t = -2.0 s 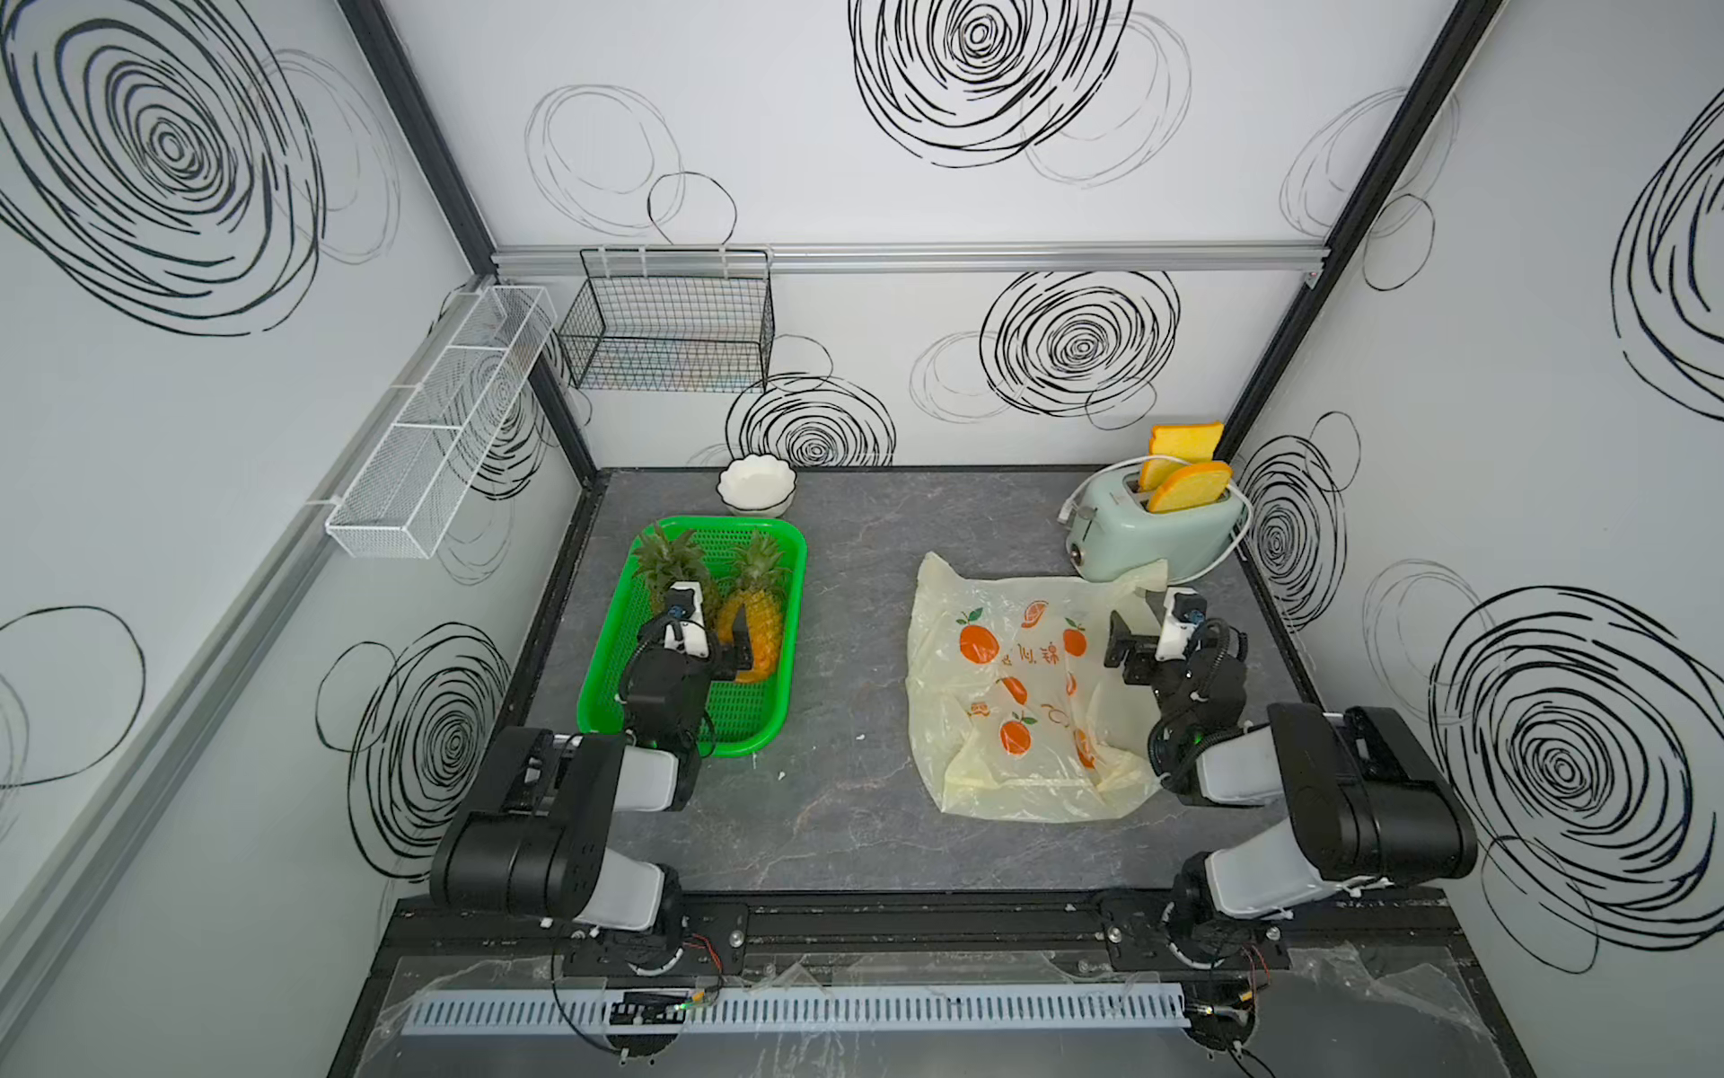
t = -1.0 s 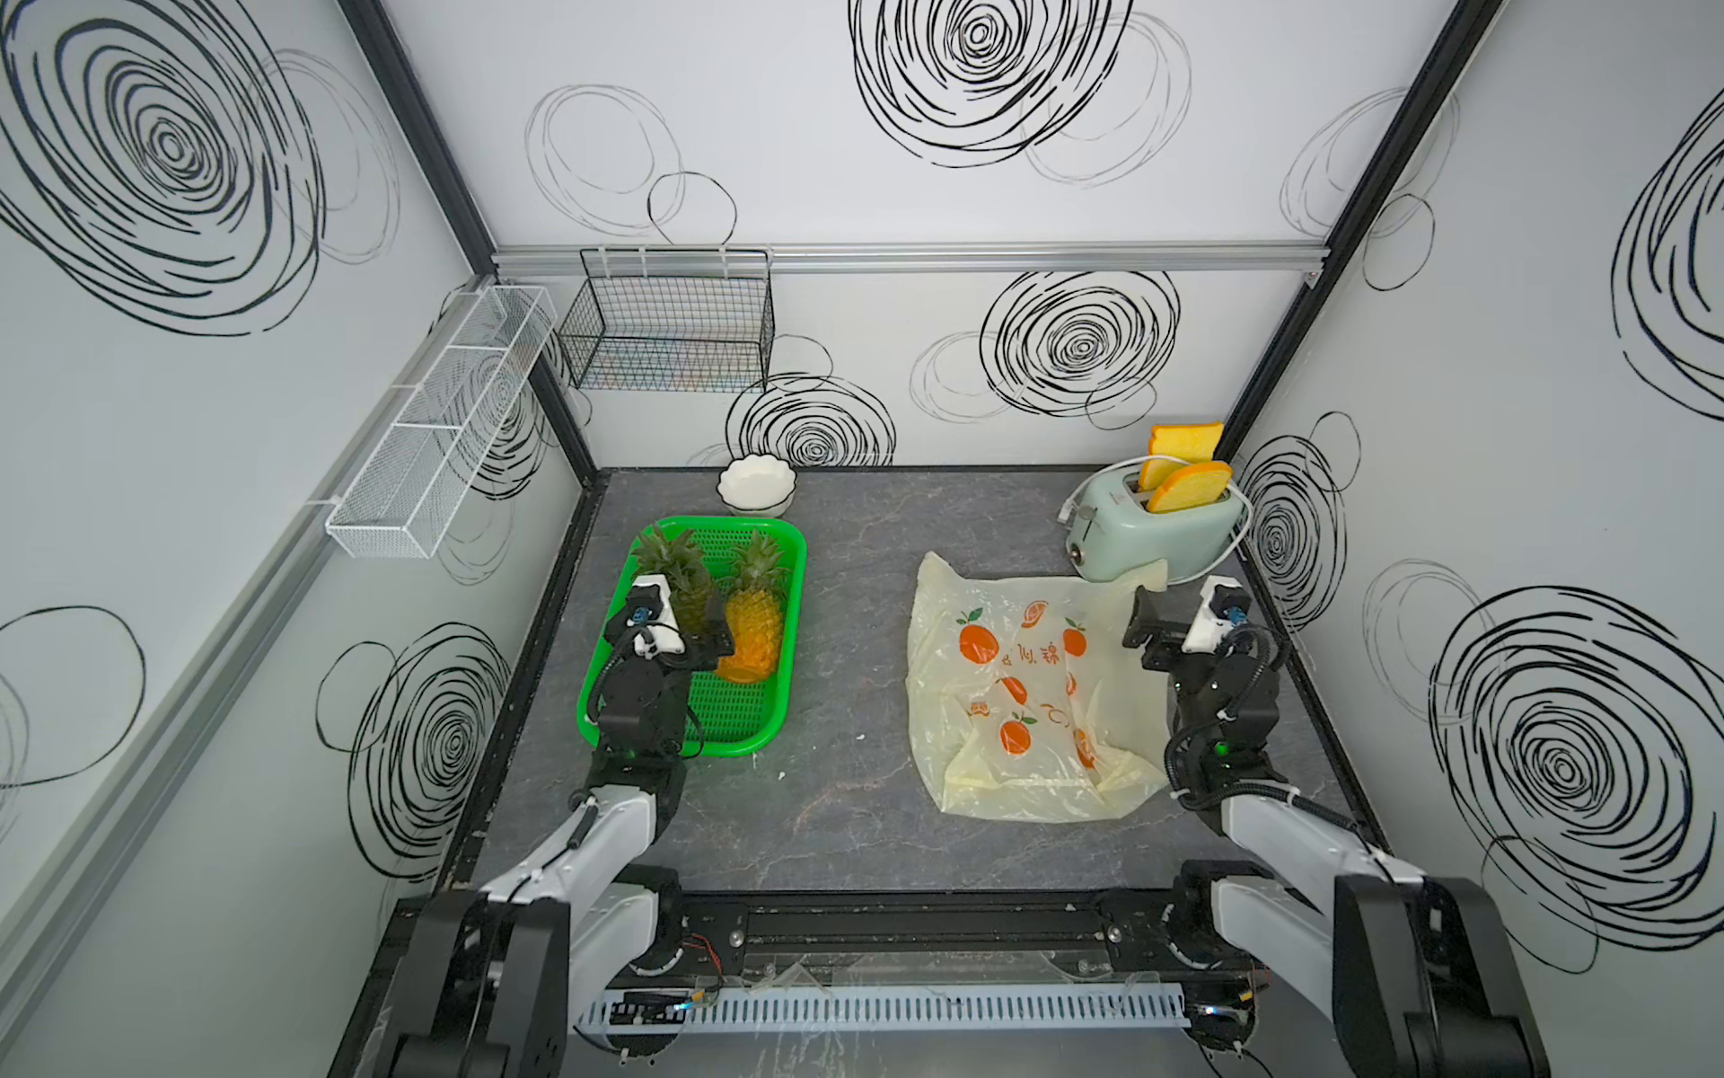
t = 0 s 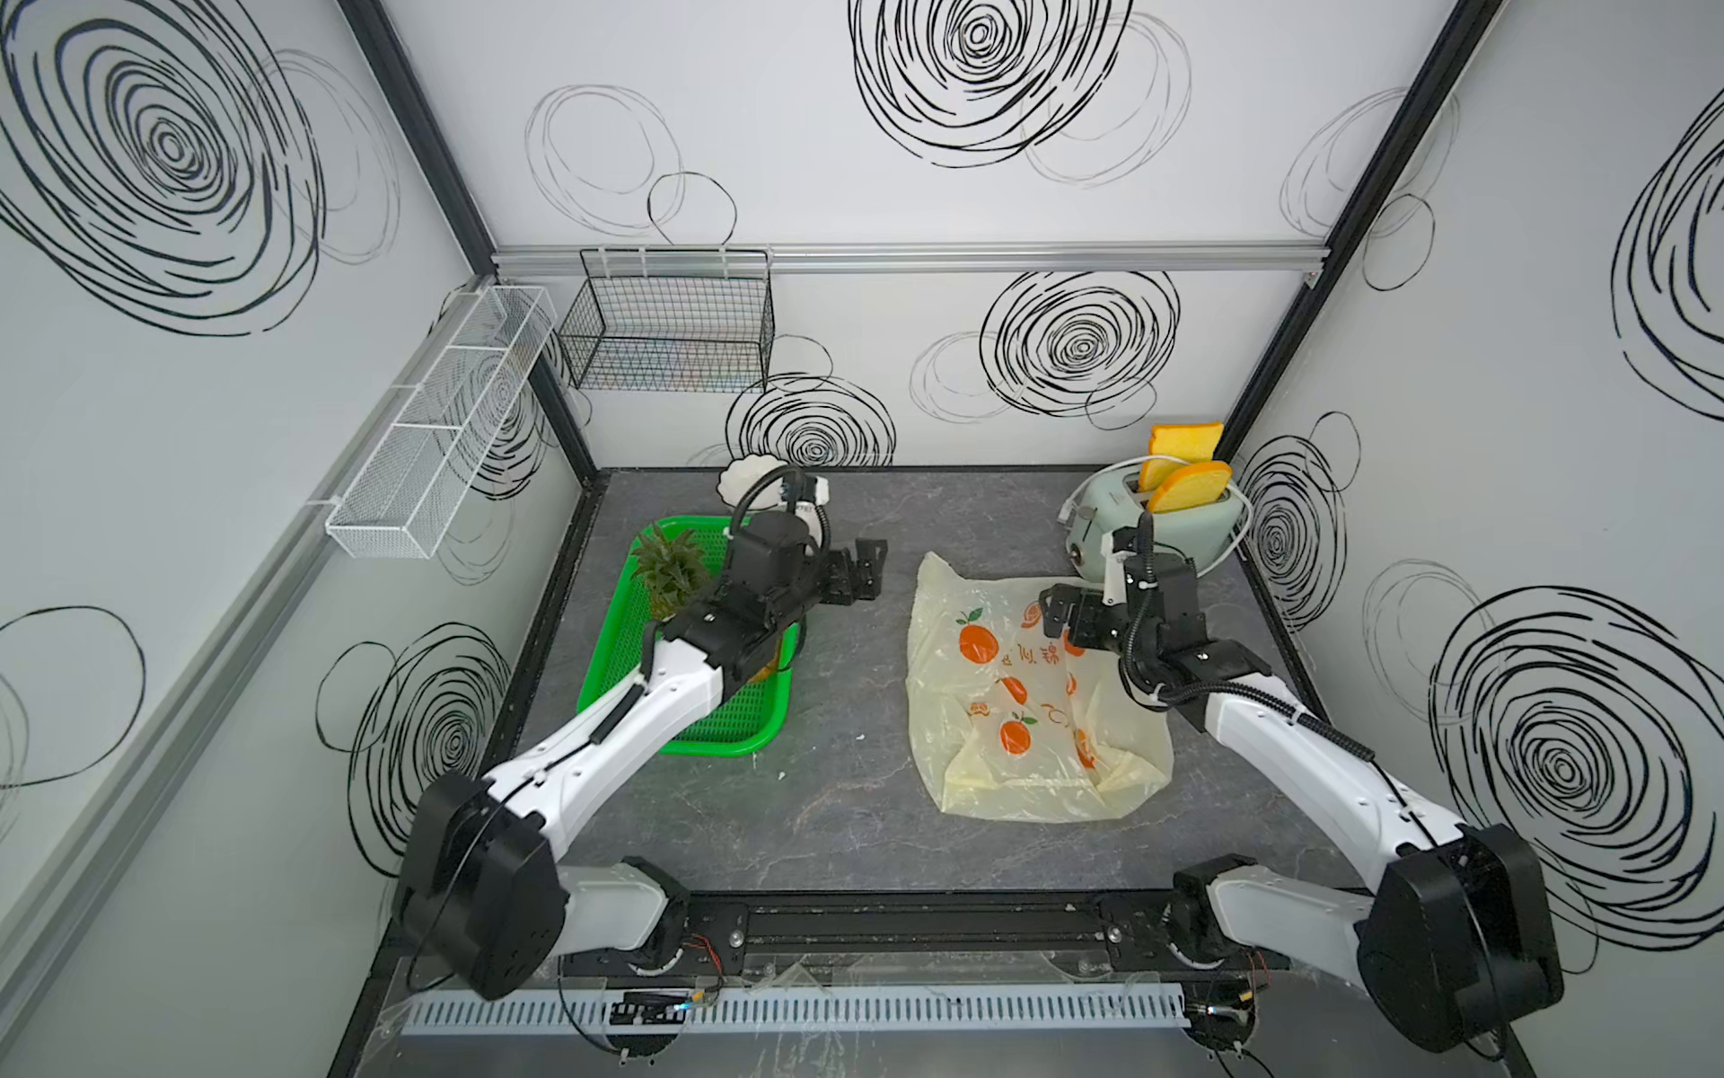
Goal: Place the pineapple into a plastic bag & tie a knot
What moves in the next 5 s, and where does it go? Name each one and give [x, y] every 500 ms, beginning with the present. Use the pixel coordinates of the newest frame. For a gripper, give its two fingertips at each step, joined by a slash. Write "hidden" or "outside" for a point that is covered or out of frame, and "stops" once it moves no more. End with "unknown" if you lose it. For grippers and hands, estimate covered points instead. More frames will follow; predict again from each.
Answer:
cream plastic bag with orange print: [1040, 693] [1039, 693] [1036, 693] [1005, 689] [952, 684] [956, 694] [955, 672] [965, 557] [945, 559] [945, 572] [972, 576]
robot's left gripper: [817, 544]/[879, 546] [913, 546]/[970, 546] [925, 579]/[961, 578] [934, 545]/[934, 545] [934, 552]/[934, 552] [931, 547]/[931, 547] [914, 544]/[919, 544] [807, 527]/[874, 531] [854, 531]/[916, 536] [871, 575]/[904, 578] [856, 582]/[916, 590]
robot's right gripper: [1043, 595]/[1104, 605] [1060, 596]/[1125, 605] [1070, 601]/[1135, 611] [1072, 590]/[1133, 606] [1021, 529]/[1052, 574] [966, 551]/[994, 597] [984, 548]/[984, 549] [986, 454]/[986, 454] [962, 507]/[963, 507] [967, 504]/[968, 504] [992, 505]/[993, 505]

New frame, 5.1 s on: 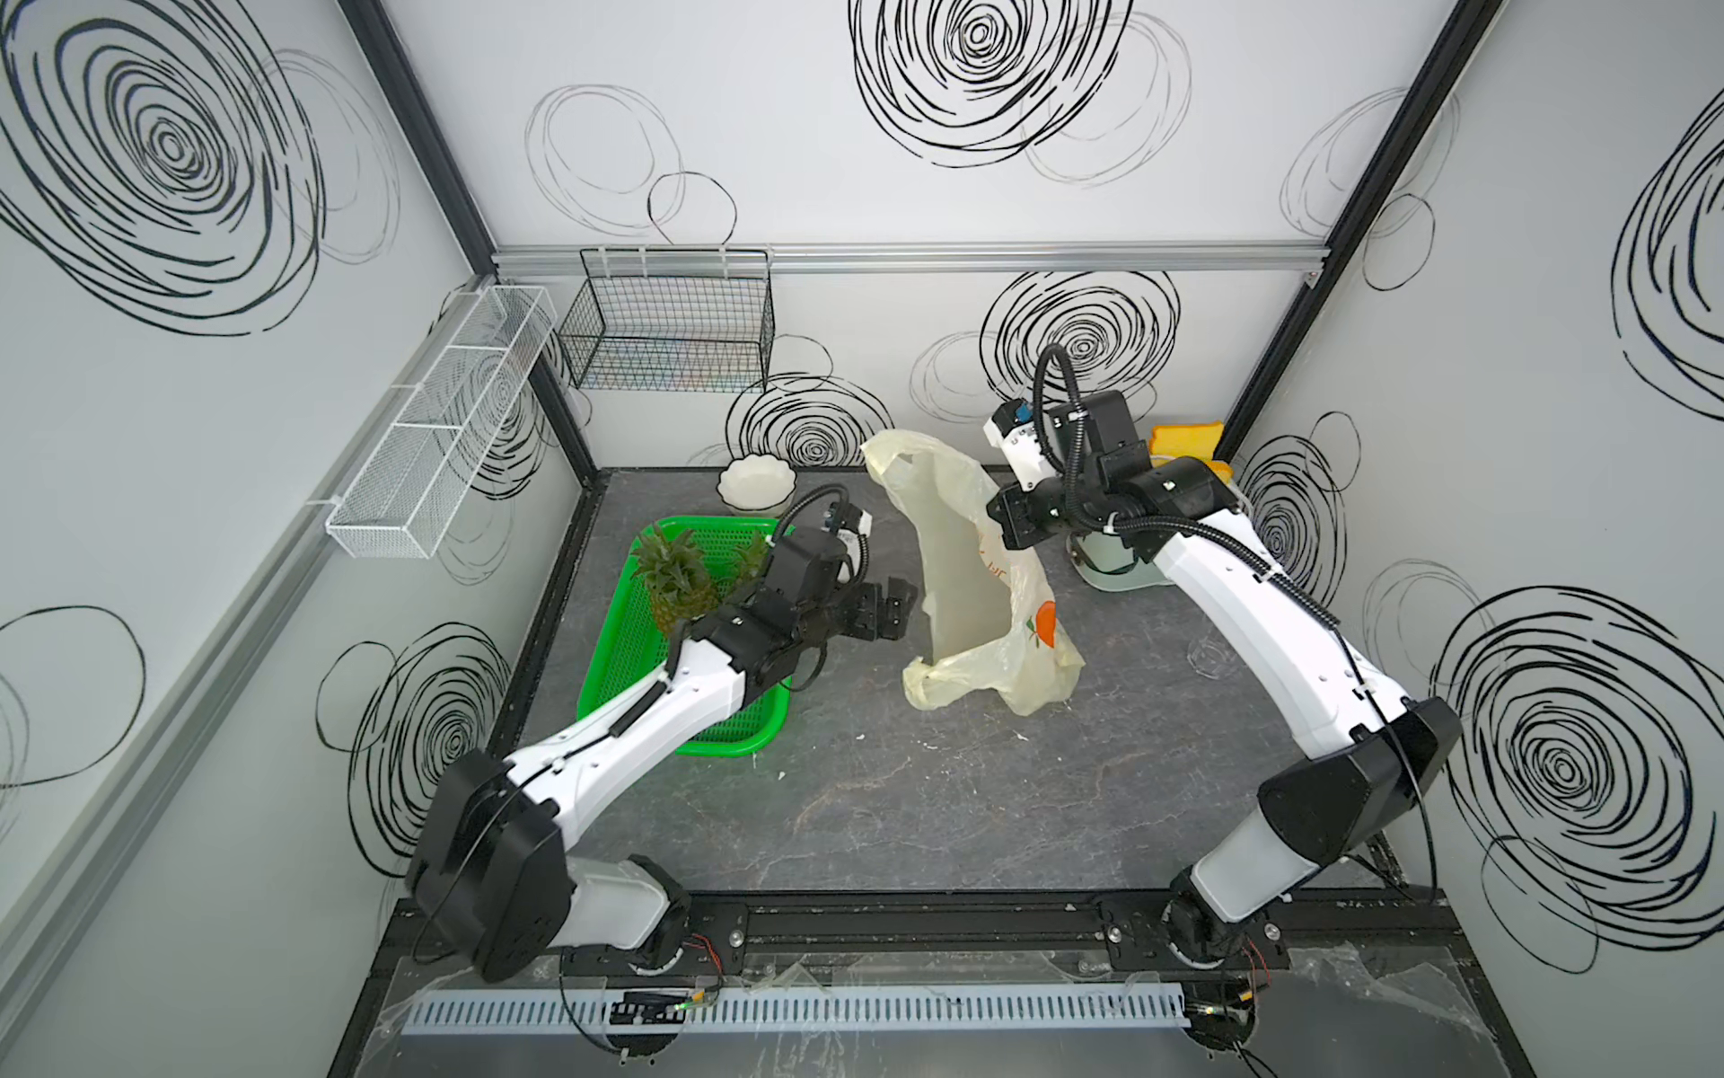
cream plastic bag with orange print: [975, 577] [981, 590] [975, 594] [964, 596] [965, 596] [970, 601] [969, 604] [964, 604] [958, 609] [950, 608] [944, 600]
greenish pineapple: [679, 590] [679, 590] [679, 590] [679, 590] [678, 590] [681, 587] [717, 571] [767, 590] [872, 619] [886, 584] [910, 597]
robot's left gripper: [853, 582]/[914, 592] [656, 575]/[728, 552] [617, 567]/[687, 550] [622, 552]/[690, 541] [640, 544]/[680, 537] [650, 542]/[659, 540] [666, 510]/[676, 507] [707, 526]/[716, 524] [818, 554]/[824, 552] [817, 522]/[824, 521] [866, 545]/[872, 544]
robot's right gripper: [991, 509]/[991, 509] [990, 519]/[991, 519] [974, 528]/[975, 528] [967, 522]/[968, 522] [966, 524]/[967, 524] [967, 530]/[967, 530] [958, 532]/[959, 532] [942, 537]/[943, 537] [932, 542]/[932, 542] [928, 539]/[928, 539] [923, 531]/[924, 531]

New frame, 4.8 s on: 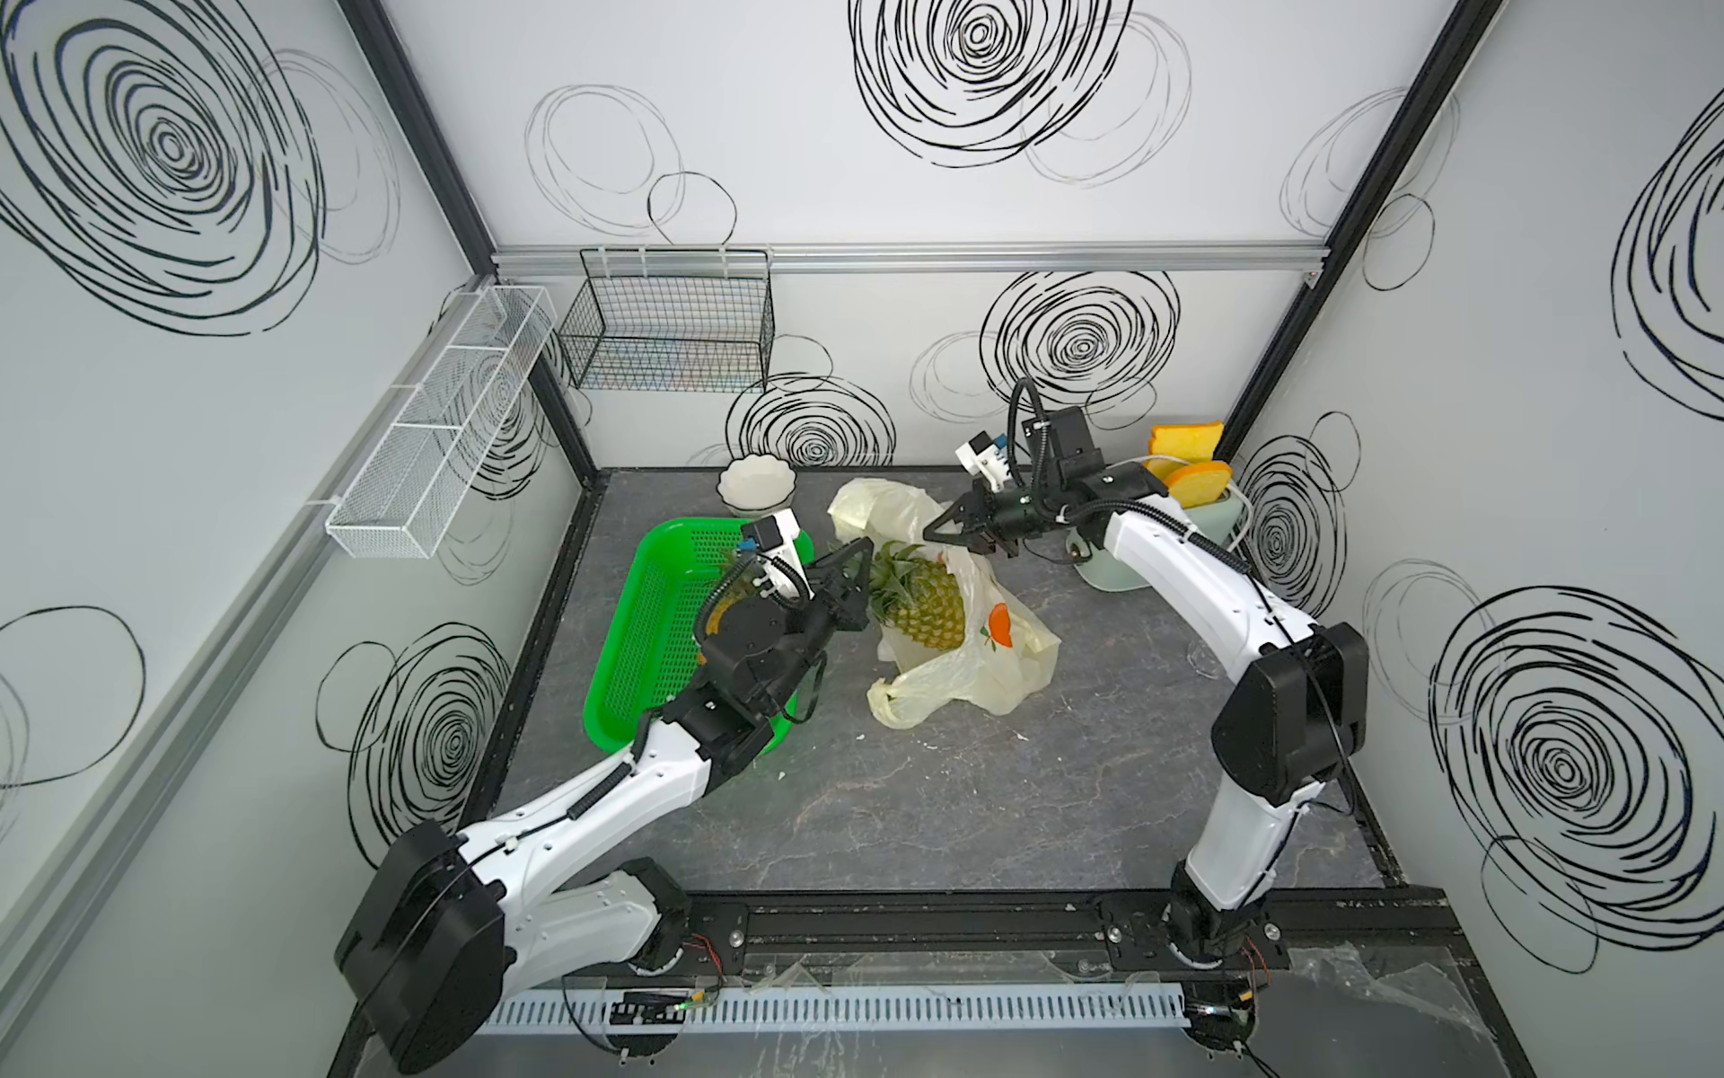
cream plastic bag with orange print: [945, 604] [940, 593] [937, 588] [945, 582] [946, 581] [955, 566] [962, 584] [967, 604] [959, 609] stops
greenish pineapple: [910, 596] [910, 601] [910, 590] [932, 594] [944, 581] [958, 571] [969, 595] [970, 617] [935, 649] stops
robot's left gripper: [859, 540]/[865, 539] [861, 550]/[868, 549] [863, 545]/[870, 544] [894, 544]/[900, 542] [906, 535]/[913, 535] [933, 519]/[939, 519] [970, 561]/[984, 564] [928, 568]/[971, 585] [883, 597]/[933, 624] [729, 593]/[794, 583] [689, 568]/[753, 561]
robot's right gripper: [924, 535]/[924, 535] [933, 520]/[933, 520] [933, 515]/[934, 515] [931, 504]/[931, 504] [935, 507]/[936, 507] [943, 488]/[943, 489] [948, 491]/[948, 491] [955, 516]/[956, 517] [951, 531]/[951, 532] [941, 547]/[941, 547] [940, 552]/[940, 552]

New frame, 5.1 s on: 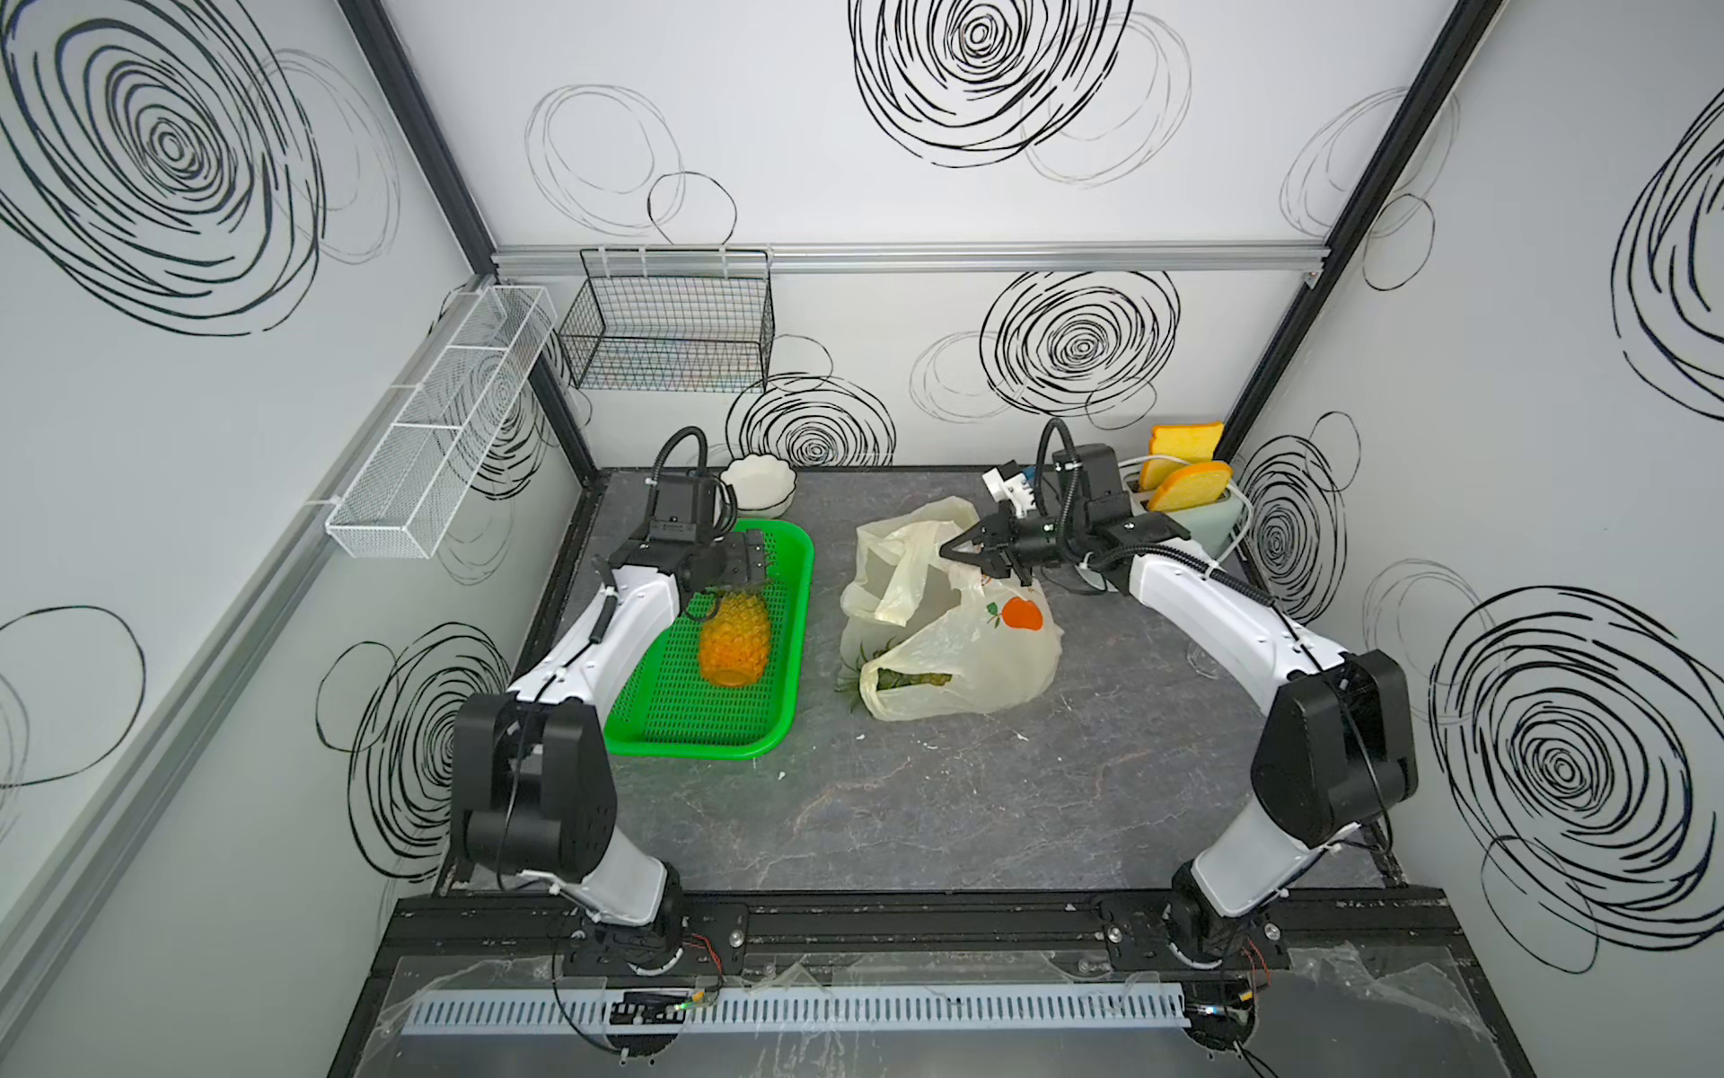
orange-yellow pineapple: [735, 620] [735, 620] [732, 621] [730, 625] [752, 580] [755, 595] [760, 604] hidden [760, 604] stops
robot's left gripper: [696, 560]/[759, 555] [721, 548]/[777, 552] [739, 557]/[763, 560] [743, 546]/[747, 546] [735, 509]/[740, 508] [735, 534]/[740, 533] [722, 544]/[780, 547] [793, 536]/[854, 589] [872, 589]/[909, 654] [897, 603]/[897, 603] [872, 575]/[872, 575]
robot's right gripper: [940, 552]/[940, 553] [941, 555]/[941, 555] [941, 555]/[942, 556] [941, 556]/[942, 556] [943, 561]/[943, 562] [942, 562]/[943, 562] [942, 563]/[942, 563] [942, 563]/[943, 563] [943, 564]/[943, 565] [945, 565]/[945, 566] [970, 545]/[1007, 545]

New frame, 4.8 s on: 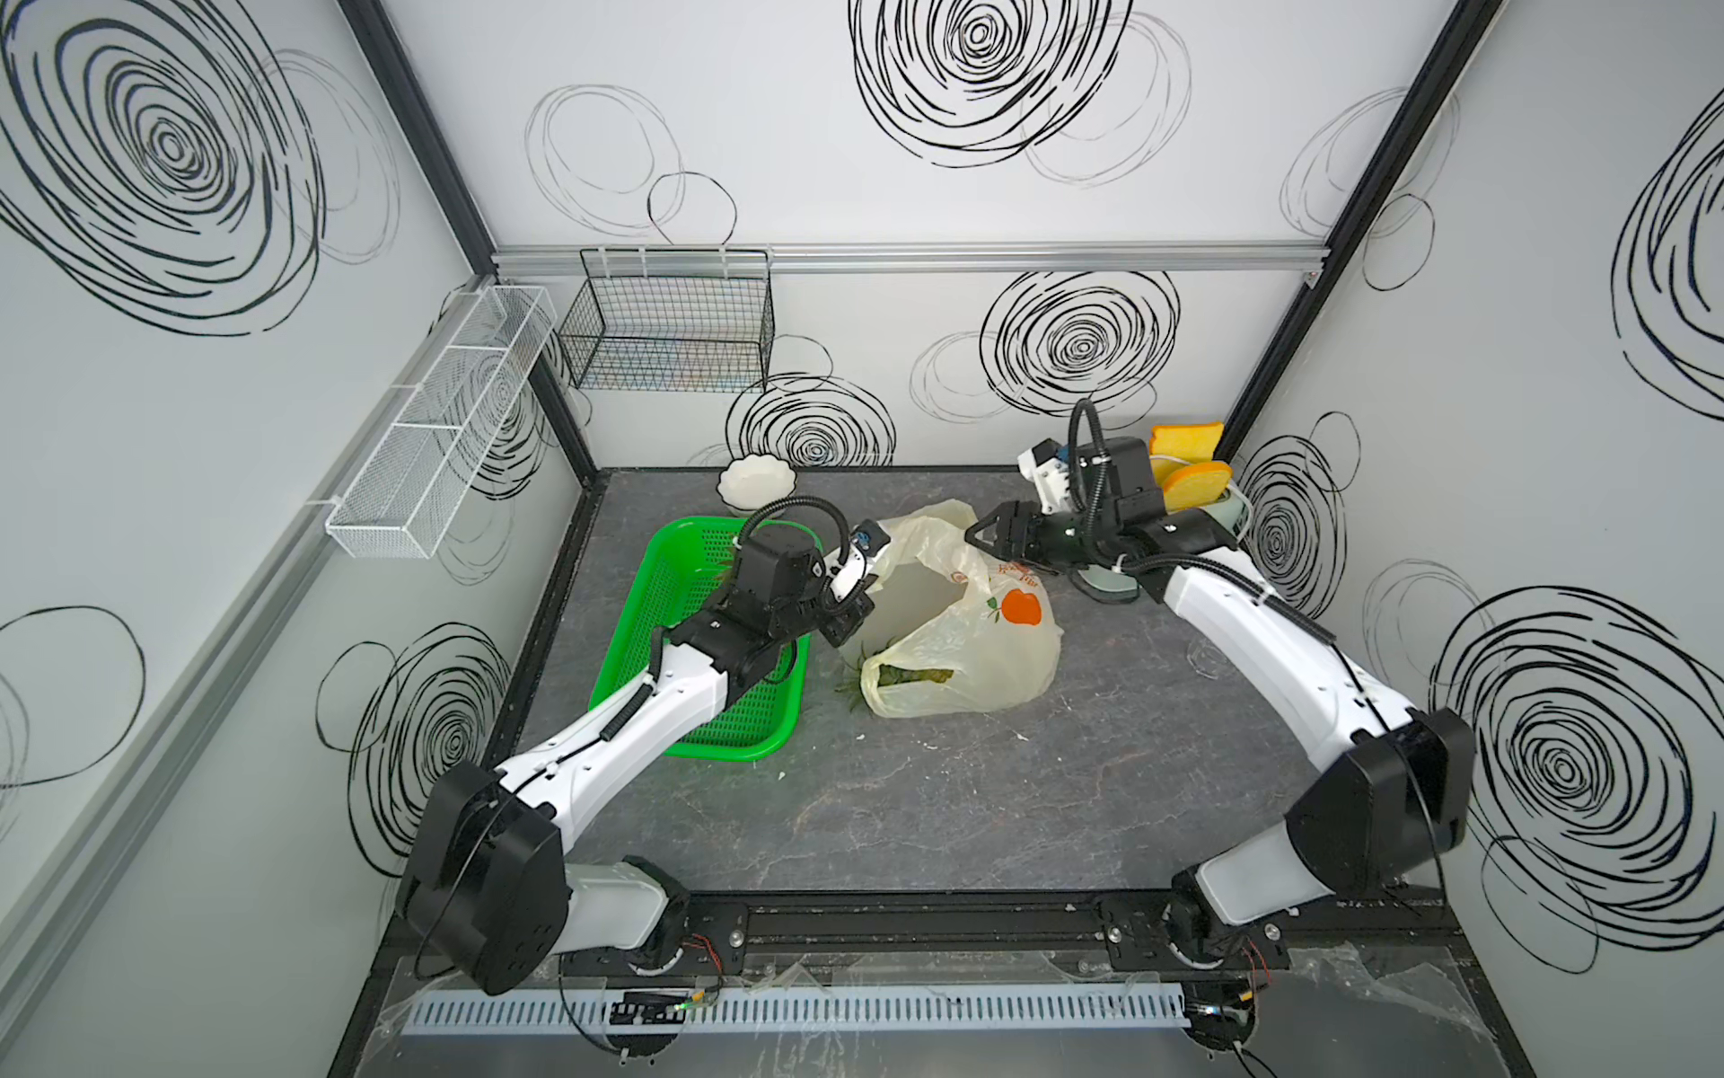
cream plastic bag with orange print: [951, 614] [948, 614] [945, 614] [945, 614] [942, 618] [932, 639] [935, 636] [932, 633] stops
greenish pineapple: [927, 652] [927, 652] [927, 652] [927, 652] [926, 664] [924, 695] [919, 695] [918, 693] stops
robot's left gripper: [876, 578]/[876, 579] [863, 564]/[863, 564] [862, 565]/[863, 565] [863, 565]/[863, 565] [862, 567]/[862, 567] [863, 568]/[863, 569] [868, 571]/[868, 571] [852, 557]/[872, 574] [792, 549]/[849, 593] [705, 544]/[778, 548] [713, 549]/[780, 552]
robot's right gripper: [964, 537]/[990, 547] [900, 714]/[934, 675] [859, 744]/[893, 706] [859, 730]/[880, 710] [882, 718]/[882, 718] [936, 775]/[954, 751] [895, 777]/[923, 742] [917, 728]/[918, 727] [921, 716]/[922, 715] stops

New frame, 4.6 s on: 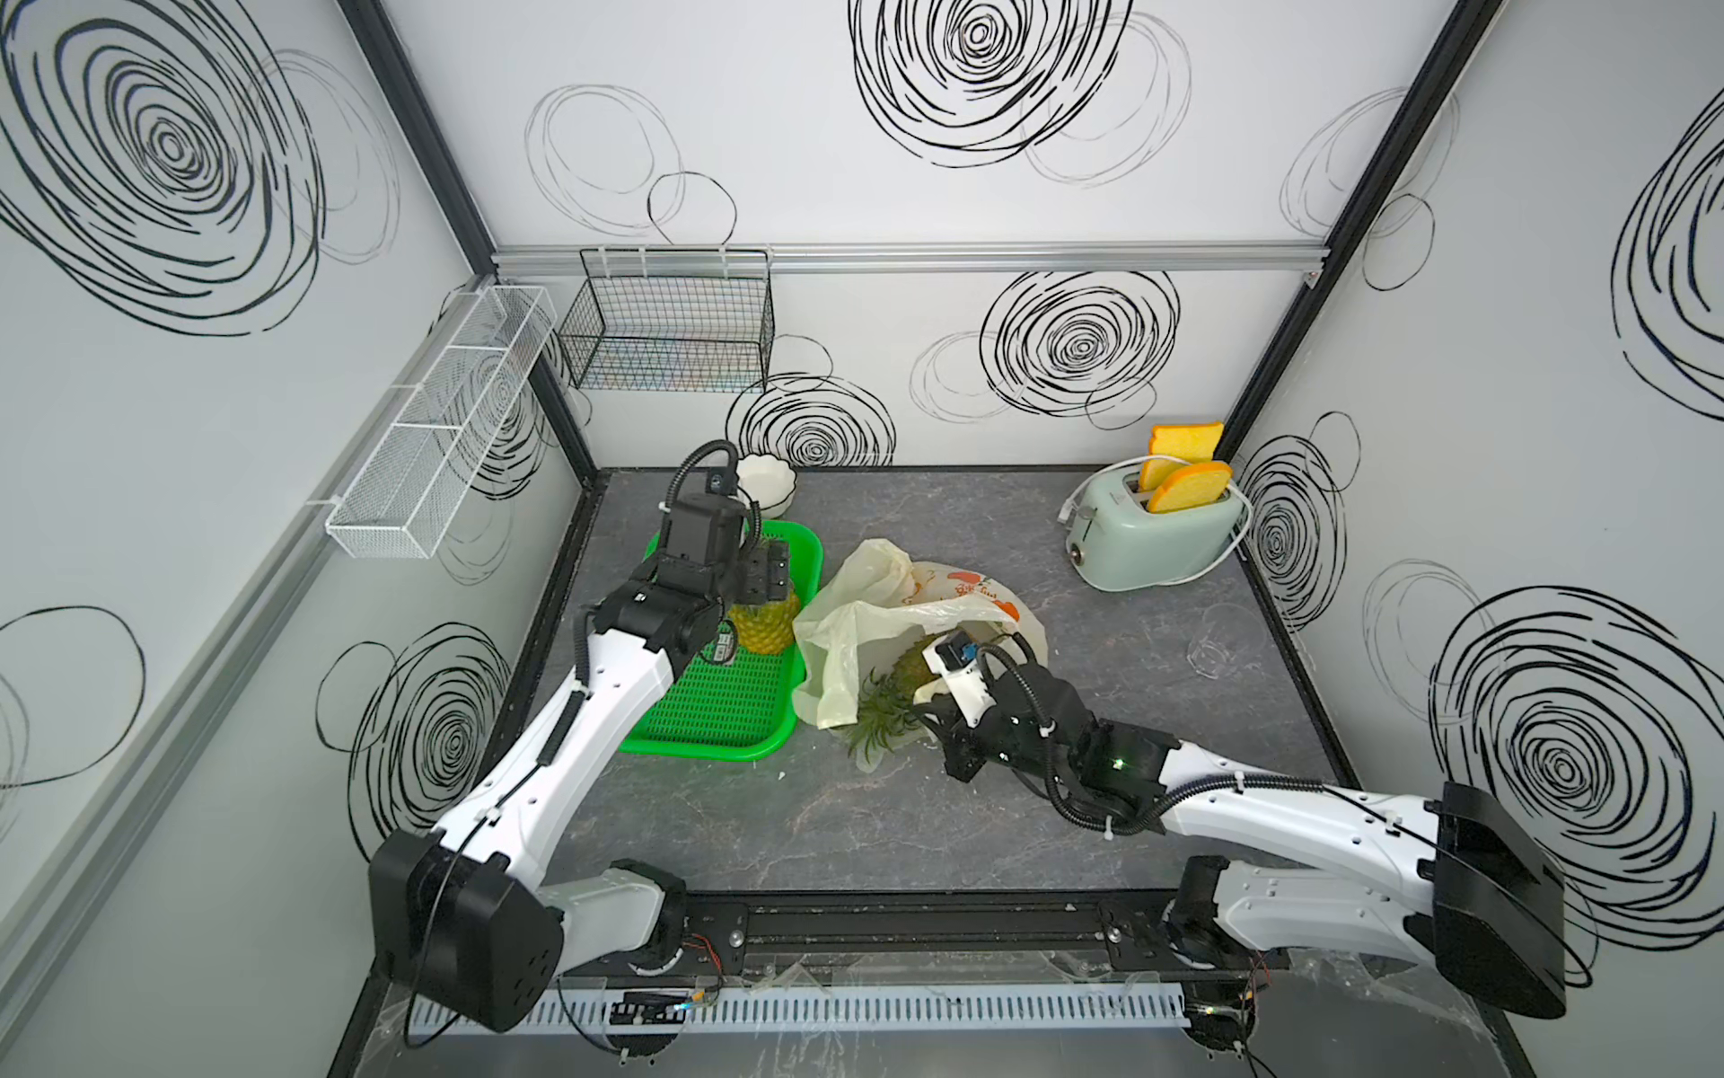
greenish pineapple: [905, 690] [905, 689] [905, 688] [907, 678] [910, 660] [910, 658] [910, 647] [913, 638] [922, 630] hidden hidden
orange-yellow pineapple: [760, 604] [760, 604] [760, 604] [749, 586] [786, 594] [857, 731] [881, 725] [872, 676] [896, 653] [941, 632] [976, 607]
robot's left gripper: [705, 551]/[776, 554] [715, 548]/[781, 551] [750, 540]/[769, 541] [734, 527]/[739, 527] [752, 518]/[758, 519] [832, 632]/[836, 635] [863, 654]/[867, 657] [840, 611]/[845, 614] [871, 610]/[875, 612] [923, 597]/[928, 600] [972, 556]/[976, 559]
robot's right gripper: [915, 710]/[916, 709] [914, 708]/[914, 707] [912, 704]/[913, 703] [912, 687]/[912, 687] [906, 660]/[907, 659] [905, 661]/[905, 660] [915, 670]/[916, 669] [933, 704]/[933, 703] [928, 693]/[928, 693] [950, 684]/[951, 684] [954, 675]/[955, 675]

